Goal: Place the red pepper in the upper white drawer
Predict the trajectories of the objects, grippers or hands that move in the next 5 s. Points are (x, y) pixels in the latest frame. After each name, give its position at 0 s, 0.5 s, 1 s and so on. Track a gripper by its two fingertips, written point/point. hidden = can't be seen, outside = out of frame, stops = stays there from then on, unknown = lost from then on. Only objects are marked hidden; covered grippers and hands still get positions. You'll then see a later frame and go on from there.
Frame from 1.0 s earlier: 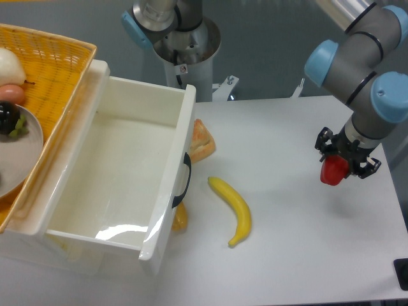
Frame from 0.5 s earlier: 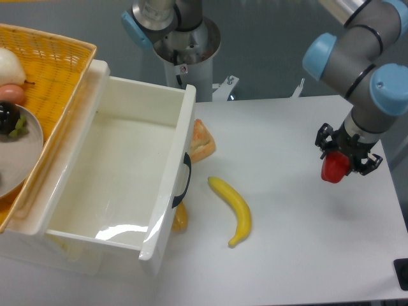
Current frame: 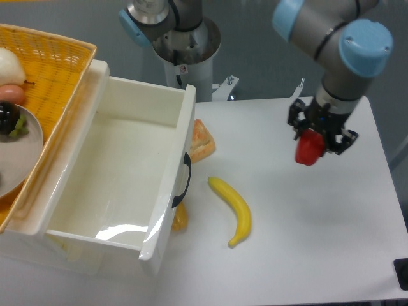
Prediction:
red bell pepper: (310, 147) (259, 135) (213, 128) (169, 134) (150, 145) (136, 158) (126, 168) (126, 170) (127, 172) (126, 176) (128, 180)
gripper: (309, 146)/(306, 144) (257, 135)/(254, 133) (218, 126)/(214, 124) (168, 134)/(165, 131) (142, 151)/(139, 147) (135, 156)/(133, 153) (127, 170)/(126, 167) (129, 171)/(127, 168) (134, 177)/(125, 160) (133, 184)/(121, 159) (134, 185)/(120, 155)

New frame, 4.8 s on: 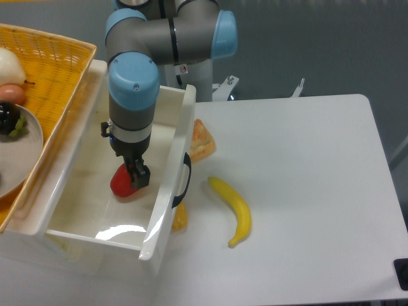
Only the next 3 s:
gripper: (133, 184)/(120, 155) (139, 173)/(119, 142) (166, 159)/(136, 132) (250, 159)/(209, 139) (311, 178)/(270, 162) (334, 192)/(296, 177) (328, 201)/(294, 185)

